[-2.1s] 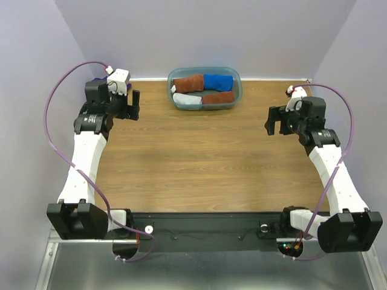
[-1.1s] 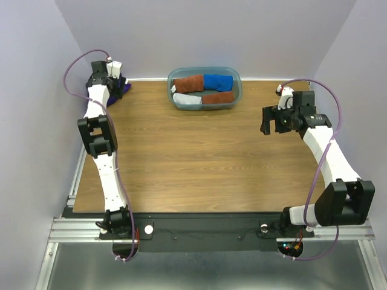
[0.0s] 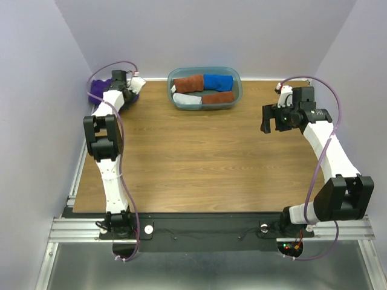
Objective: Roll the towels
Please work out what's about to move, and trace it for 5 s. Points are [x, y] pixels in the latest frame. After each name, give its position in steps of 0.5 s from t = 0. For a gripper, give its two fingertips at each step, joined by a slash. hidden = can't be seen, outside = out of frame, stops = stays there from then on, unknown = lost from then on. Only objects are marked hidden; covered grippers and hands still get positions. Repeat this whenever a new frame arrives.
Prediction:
purple towel: [112, 94] [153, 127] [163, 146] [163, 146] [163, 146] [163, 146] [169, 144] [194, 152] [202, 187] stops
robot's left gripper: [126, 106]/[126, 106] [177, 144]/[177, 144] [163, 173]/[163, 173] [173, 160]/[173, 169] [183, 169]/[182, 178] [185, 177]/[184, 181] [198, 166]/[198, 166] [206, 118]/[206, 118] [174, 155]/[174, 155] [163, 161]/[163, 161] [163, 158]/[163, 158]
robot's right gripper: [262, 128]/[280, 125] [261, 127]/[279, 123] [256, 132]/[273, 128] [255, 135]/[271, 132] [254, 138]/[270, 134] [255, 138]/[271, 134] [255, 138]/[271, 135] [256, 130]/[271, 124] [235, 135]/[246, 128] [211, 156]/[217, 150] [217, 170]/[222, 167]

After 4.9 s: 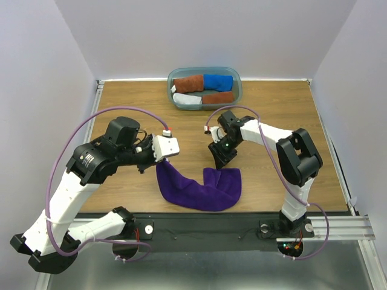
purple towel: [201, 190] [201, 190] [201, 190] [201, 190] [201, 187] [210, 147] [224, 134] [216, 138] [216, 160] [212, 153] [212, 153]
robot's left gripper: [163, 158]/[163, 158] [163, 157]/[163, 157] [164, 157]/[164, 157] [164, 157]/[164, 157] [165, 158]/[165, 158] [157, 137]/[157, 137] [147, 116]/[147, 116] [139, 125]/[139, 125] [145, 126]/[145, 126] [134, 119]/[148, 124] [134, 158]/[141, 168]
robot's right gripper: [217, 169]/[222, 165] [216, 172]/[220, 169] [217, 173]/[220, 171] [219, 173]/[221, 171] [218, 176]/[218, 176] [260, 117]/[260, 117] [293, 107]/[293, 107] [308, 111]/[308, 111] [291, 128]/[291, 128] [269, 116]/[282, 123] [273, 157]/[282, 156]

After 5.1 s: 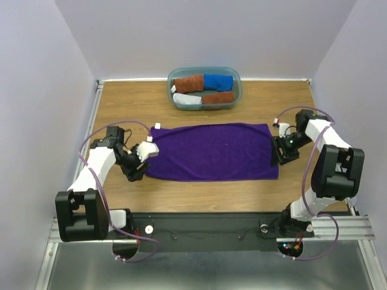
purple towel: [212, 153] [212, 153] [212, 153] [212, 156] [210, 158] [208, 158] [207, 155] [207, 155] [208, 156] [211, 160] [212, 161]
robot's left gripper: [137, 167]/[142, 178] [147, 168]/[150, 179] [149, 166]/[149, 166] [144, 186]/[144, 187] [141, 168]/[143, 172] [148, 162]/[149, 163] [141, 145]/[144, 148] [143, 166]/[144, 168] [145, 177]/[146, 179] [133, 183]/[134, 186] [141, 152]/[142, 155]
robot's right gripper: [271, 165]/[280, 164] [269, 173]/[276, 172] [275, 169]/[275, 169] [279, 176]/[280, 175] [273, 166]/[273, 166] [265, 177]/[265, 177] [266, 174]/[266, 173] [269, 171]/[269, 171] [271, 175]/[271, 175] [279, 183]/[279, 183] [269, 163]/[274, 158]

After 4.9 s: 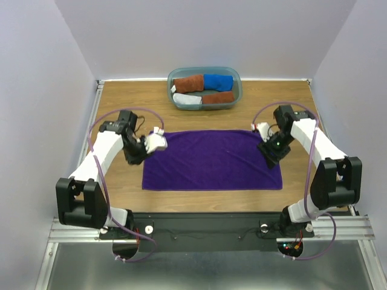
robot's left gripper: [139, 160]/[140, 164] [148, 129]/[150, 130] [153, 130]/[155, 131] [147, 128]/[149, 129] [145, 126]/[150, 128] [148, 124]/[154, 127] [150, 128]/[153, 130] [151, 130]/[153, 131] [152, 132]/[152, 132] [151, 119]/[151, 119] [150, 120]/[150, 120]
robot's right gripper: [269, 169]/[276, 162] [268, 129]/[271, 128] [266, 131]/[269, 130] [268, 131]/[271, 130] [268, 126]/[268, 126] [267, 126]/[269, 125] [265, 126]/[267, 125] [266, 126]/[266, 126] [266, 127]/[266, 127] [266, 128]/[266, 128] [268, 124]/[268, 124]

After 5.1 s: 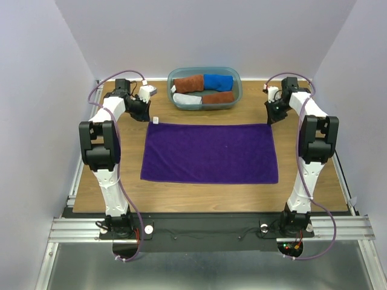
purple towel: [210, 154] [210, 154] [210, 154] [210, 154] [210, 154] [210, 154] [210, 155] [210, 165] [209, 170] [208, 171] [208, 173]
robot's left gripper: [150, 120]/[150, 120] [148, 124]/[148, 124] [150, 124]/[155, 127] [152, 121]/[156, 124] [152, 122]/[156, 125] [154, 124]/[154, 124] [152, 122]/[152, 122] [145, 147]/[145, 147] [143, 171]/[143, 171] [142, 164]/[142, 164] [140, 179]/[140, 179]
robot's right gripper: [269, 124]/[269, 124] [271, 124]/[271, 124] [269, 127]/[269, 127] [269, 127]/[269, 127] [269, 127]/[269, 127] [269, 128]/[269, 128] [275, 128]/[275, 128] [277, 144]/[277, 144] [276, 170]/[276, 170] [279, 163]/[279, 163] [278, 179]/[278, 179]

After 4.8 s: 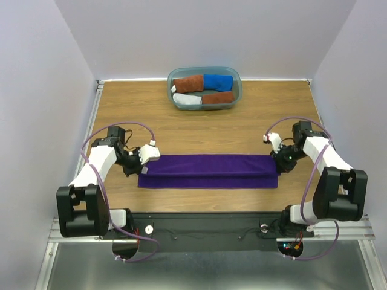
purple towel: [208, 172] [208, 175] [208, 175] [206, 179] [205, 179] [203, 179] [203, 172] [204, 163] [205, 155] stops
robot's left gripper: [141, 172]/[141, 172] [141, 181]/[141, 181] [139, 169]/[139, 169] [138, 185]/[138, 185] [133, 174]/[134, 181] [139, 163]/[141, 166] [140, 165]/[141, 165] [142, 145]/[143, 146] [142, 148]/[142, 149] [141, 168]/[142, 169] [139, 143]/[145, 150]
robot's right gripper: [279, 172]/[279, 172] [277, 181]/[277, 181] [281, 165]/[281, 165] [279, 180]/[279, 180] [280, 175]/[286, 165] [268, 172]/[271, 168] [266, 181]/[270, 177] [265, 157]/[270, 153] [267, 161]/[271, 158] [266, 167]/[271, 163] [271, 151]/[279, 150]

